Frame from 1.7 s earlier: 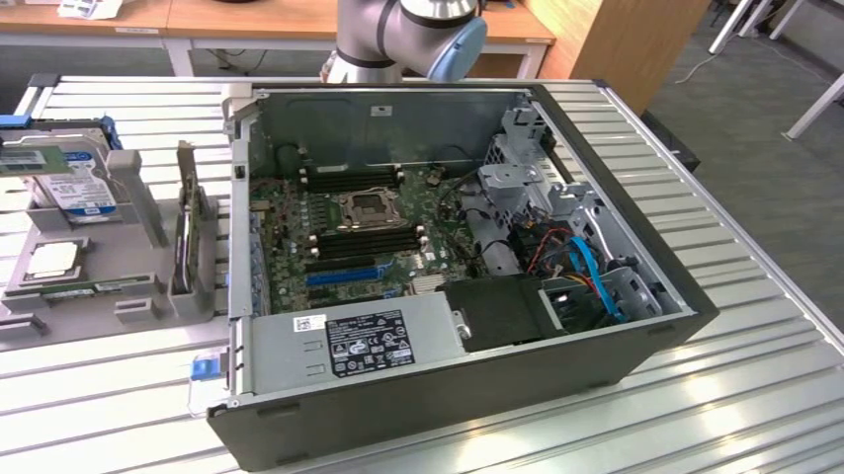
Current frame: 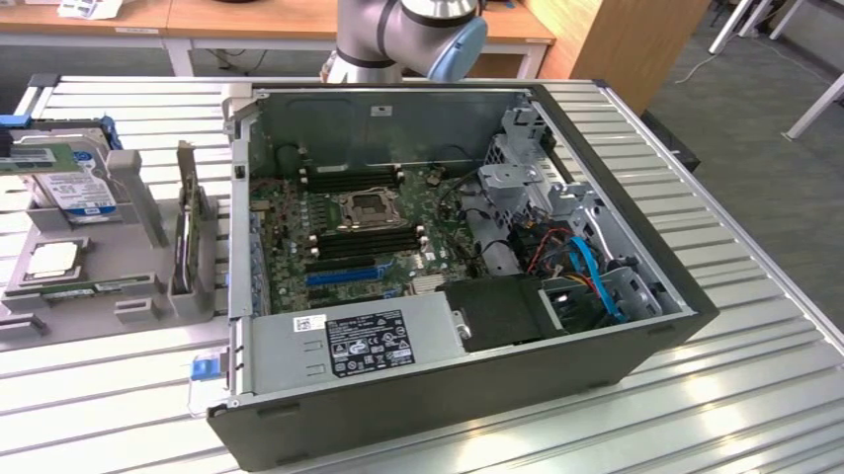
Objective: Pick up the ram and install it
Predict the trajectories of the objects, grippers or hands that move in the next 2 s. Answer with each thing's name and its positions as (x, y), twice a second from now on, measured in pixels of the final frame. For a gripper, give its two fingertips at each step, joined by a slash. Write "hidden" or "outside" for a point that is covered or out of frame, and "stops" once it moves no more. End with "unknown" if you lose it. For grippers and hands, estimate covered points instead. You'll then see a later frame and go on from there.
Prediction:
green RAM stick: (1, 161) (15, 160) (30, 159) (44, 159) (58, 158)
robot gripper: (1, 157)/(3, 150) (14, 156)/(16, 150) (27, 155)/(28, 149) (39, 155)/(41, 148) (52, 154)/(54, 148)

